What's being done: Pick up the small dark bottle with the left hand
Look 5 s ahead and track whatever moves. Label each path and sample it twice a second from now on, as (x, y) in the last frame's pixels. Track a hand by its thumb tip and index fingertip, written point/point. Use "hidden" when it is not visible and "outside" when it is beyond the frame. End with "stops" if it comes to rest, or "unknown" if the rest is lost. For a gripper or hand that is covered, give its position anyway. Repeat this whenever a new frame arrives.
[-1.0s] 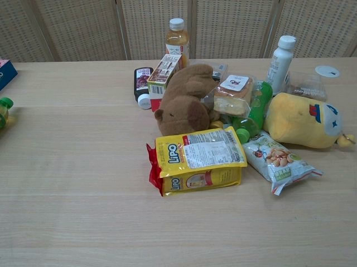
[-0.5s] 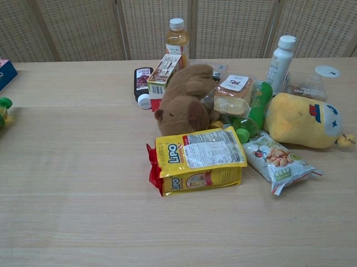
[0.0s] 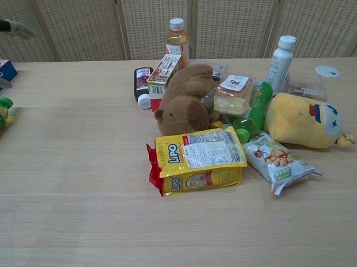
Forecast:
small dark bottle with white cap: (144, 87) (144, 87) (144, 87) (144, 87) (141, 88) (131, 94) (128, 105) stops
five-fingered robot hand: (11, 86)/(35, 37) (85, 86)/(93, 50) (128, 93)/(132, 62) (161, 100)/(163, 69) (150, 111)/(155, 81) (139, 118)/(147, 89) (122, 131)/(141, 97) (99, 117)/(127, 75) (104, 115)/(133, 79) (118, 121)/(147, 87) (112, 125)/(144, 94)

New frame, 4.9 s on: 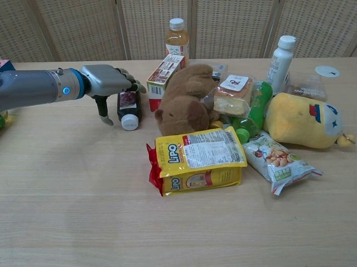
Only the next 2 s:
small dark bottle with white cap: (129, 104) (123, 107) (115, 109) (112, 91) (87, 32)
five-fingered robot hand: (113, 124)/(146, 92) (111, 127)/(139, 103) (111, 126)/(131, 107) (113, 105)/(127, 83) outside

